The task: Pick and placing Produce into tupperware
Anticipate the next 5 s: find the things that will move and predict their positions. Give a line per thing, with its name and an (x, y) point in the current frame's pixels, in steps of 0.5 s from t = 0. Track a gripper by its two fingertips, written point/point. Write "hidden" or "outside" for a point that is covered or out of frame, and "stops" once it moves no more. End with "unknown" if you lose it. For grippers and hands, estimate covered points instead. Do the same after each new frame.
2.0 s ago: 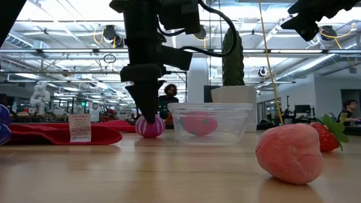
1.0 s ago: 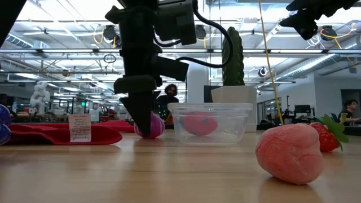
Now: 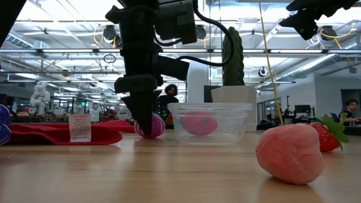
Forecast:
purple striped toy onion: (150, 126) (150, 126) (154, 90) (157, 55) (183, 51) (209, 47) (209, 58) (210, 68) (208, 81) (205, 97) (203, 108)
robot's left gripper: (152, 128)/(149, 135) (152, 128)/(149, 135) (155, 111)/(153, 115) (161, 61)/(164, 54) (194, 32)/(197, 14) (210, 56)/(216, 39) (209, 67)/(214, 52) (210, 80)/(215, 74) (208, 87)/(214, 82) (206, 104)/(212, 102) (204, 113)/(210, 113)
robot's right gripper: (286, 10)/(280, 24) (286, 10)/(280, 24) (286, 10)/(280, 24) (286, 10)/(280, 24) (286, 10)/(280, 24) (285, 12)/(279, 26) (284, 14)/(278, 28) (283, 12)/(277, 24) (281, 7)/(274, 19) stops

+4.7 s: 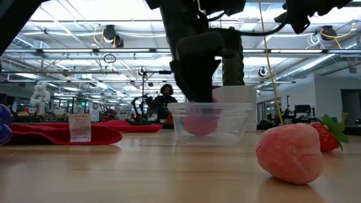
purple striped toy onion: (203, 104) (203, 111) (203, 117) (202, 120) (202, 120) (203, 121) stops
robot's left gripper: (204, 114)/(209, 114) (203, 118)/(209, 118) (202, 123)/(209, 125) (202, 123)/(208, 126) (202, 124)/(208, 126) (203, 123)/(210, 125) (202, 123)/(212, 125) (196, 72)/(204, 61) (133, 47)/(141, 21) (98, 35)/outside (95, 39)/(104, 18)
robot's right gripper: (282, 8)/(275, 20) (282, 8)/(275, 20) (282, 8)/(275, 20) (282, 8)/(275, 20) (282, 8)/(275, 20) (282, 8)/(275, 20) (282, 8)/(275, 20) (282, 8)/(275, 21) (282, 8)/(275, 21) (280, 3)/(273, 16) (279, 0)/(272, 14)

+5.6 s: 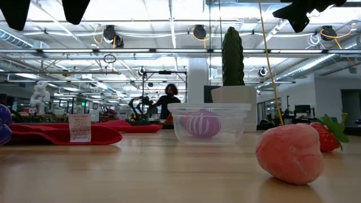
purple toy grapes: (1, 125) (1, 125) (1, 125) (1, 125) (1, 125) (1, 125) (1, 125) (0, 124) (2, 117) (15, 91) (102, 52)
robot's left gripper: (10, 27)/(69, 22) outside outside/(50, 59) outside/(52, 60) outside/(35, 88) outside/(35, 130) outside/(32, 145) outside/(12, 147) outside/(13, 145) outside/(37, 109) (98, 63)/(141, 44)
robot's right gripper: (279, 0)/(272, 14) (280, 2)/(273, 16) (280, 1)/(274, 16) (281, 6)/(275, 20) (284, 12)/(278, 26) (284, 12)/(278, 25) (282, 6)/(275, 20) stops

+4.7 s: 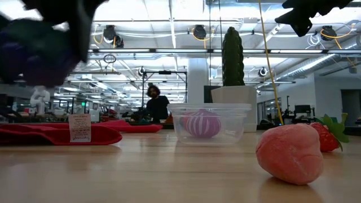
purple striped toy onion: (204, 123) (204, 123) (204, 123) (204, 123) (204, 123) (204, 123) (204, 123) (203, 121) (202, 115) (204, 116) (206, 122)
purple toy grapes: (35, 53) (146, 52) (178, 65) (192, 42) (196, 61) (197, 78) (199, 89) (200, 91) (198, 99) (195, 99) (202, 81)
clear plastic container: (209, 123) (209, 123) (209, 123) (209, 123) (209, 123) (209, 123) (209, 123) (209, 122) (207, 117) (206, 119) (208, 122)
red toy tomato: (197, 122) (197, 122) (197, 122) (197, 122) (197, 122) (197, 122) (197, 122) (200, 119) (205, 111) (208, 112) (210, 120)
robot's left gripper: (13, 82)/(84, 63) (135, 71)/(172, 52) (172, 80)/(197, 63) (189, 58)/(210, 39) (198, 72)/(220, 60) (190, 89)/(212, 82) (194, 100)/(213, 95) (201, 99)/(216, 93) (195, 109)/(207, 107) (188, 111)/(199, 110) (200, 86)/(214, 80)
robot's right gripper: (282, 6)/(275, 20) (282, 6)/(275, 20) outside/(271, 10) outside/(270, 6) outside/(270, 6) outside/(270, 6) outside/(270, 6) outside/(270, 6) outside/(268, 8) outside/(265, 13) outside/(265, 13)

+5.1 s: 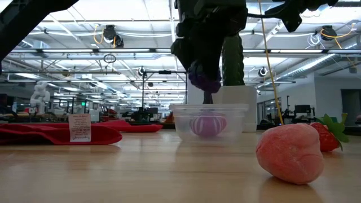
purple toy grapes: (204, 77) (208, 80) (207, 88) (211, 92) (212, 96) (217, 98) (220, 98) (219, 98) (219, 99) stops
robot's left gripper: (200, 86)/(213, 80) (207, 85)/(217, 81) (200, 98)/(210, 97) (208, 97)/(218, 95) (207, 106)/(216, 105) (212, 105)/(223, 104) (218, 104)/(232, 102) (220, 104)/(235, 101) (218, 104)/(234, 103) (217, 106)/(232, 103) (216, 107)/(231, 104)

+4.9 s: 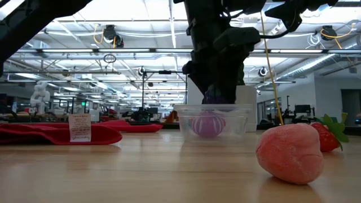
purple toy grapes: (218, 100) (217, 107) (222, 117) (225, 123) stops
robot's left gripper: (216, 106)/(232, 104) (212, 108)/(228, 105) (210, 108)/(232, 105) (209, 101)/(231, 98) (163, 54)/(174, 57) (80, 59)/(92, 69) (70, 69)/(75, 85) (49, 62)/(62, 71) (56, 60)/(69, 69) stops
robot's right gripper: outside/(265, 13) outside/(265, 13) outside/(265, 13) outside/(265, 13) (278, 2)/(270, 16) outside (298, 67)/(284, 71) (335, 84)/(321, 89) (341, 105)/(326, 106) (335, 121)/(321, 120) (337, 136)/(323, 133)

